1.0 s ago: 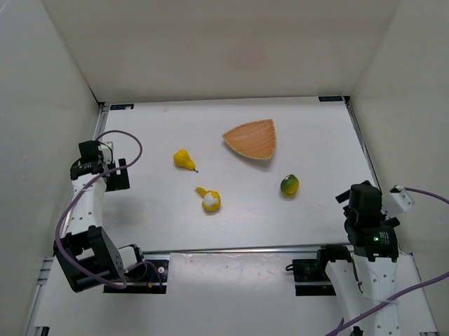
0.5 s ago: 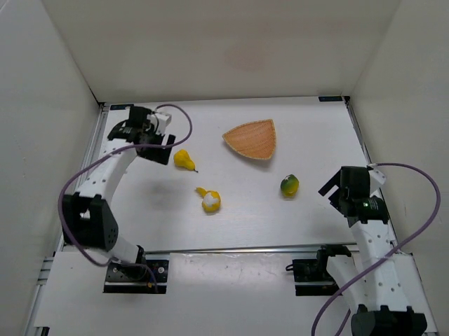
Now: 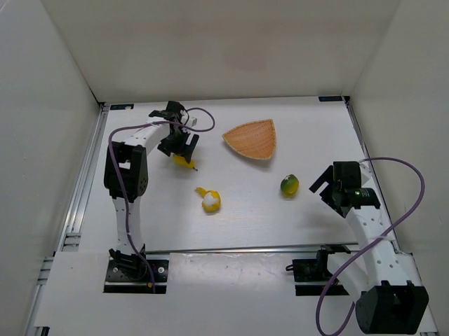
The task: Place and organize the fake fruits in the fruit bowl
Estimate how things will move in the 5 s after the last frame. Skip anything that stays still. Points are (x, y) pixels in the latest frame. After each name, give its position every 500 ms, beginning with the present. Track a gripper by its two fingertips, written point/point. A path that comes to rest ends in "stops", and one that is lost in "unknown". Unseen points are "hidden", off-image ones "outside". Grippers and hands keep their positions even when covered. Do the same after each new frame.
yellow pear: (184, 160) (184, 157) (235, 130) (253, 132) (252, 136) (253, 134) (250, 136) stops
green-yellow lime: (290, 186) (290, 186) (290, 186) (290, 186) (292, 186) (293, 172) (267, 133) (258, 141) stops
partly peeled lemon: (210, 200) (210, 200) (210, 200) (210, 200) (210, 200) (210, 200) (210, 200) (210, 200) (210, 200) (212, 195) (217, 174)
robot's left gripper: (170, 156)/(189, 162) (177, 153)/(189, 157) (224, 119)/(235, 127) (239, 130)/(253, 143) (209, 114)/(228, 128) (166, 148)/(186, 158) (149, 173)/(171, 182) (186, 172)/(199, 191) (210, 187)/(222, 203) (208, 192)/(217, 204) (212, 182)/(220, 193)
robot's right gripper: (315, 190)/(335, 206) (310, 189)/(331, 204) (299, 178)/(320, 190) (289, 180)/(310, 189) (282, 182)/(303, 189) (288, 168)/(300, 172) (262, 134)/(274, 136) (263, 128)/(286, 132) (287, 154)/(312, 161) (292, 155)/(316, 162) (295, 152)/(320, 160)

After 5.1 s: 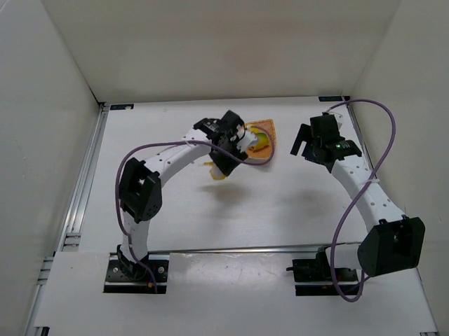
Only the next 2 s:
partly peeled lemon: (218, 169) (242, 141) stops
robot's left gripper: (220, 164)/(229, 175) (243, 131)/(252, 141) (241, 126)/(255, 141) (179, 98)/(201, 110) (100, 172)/(125, 168)
robot's right gripper: (297, 151)/(321, 159) (307, 148)/(331, 158) (311, 144)/(335, 154) (310, 160)/(333, 170) (311, 177)/(333, 191)

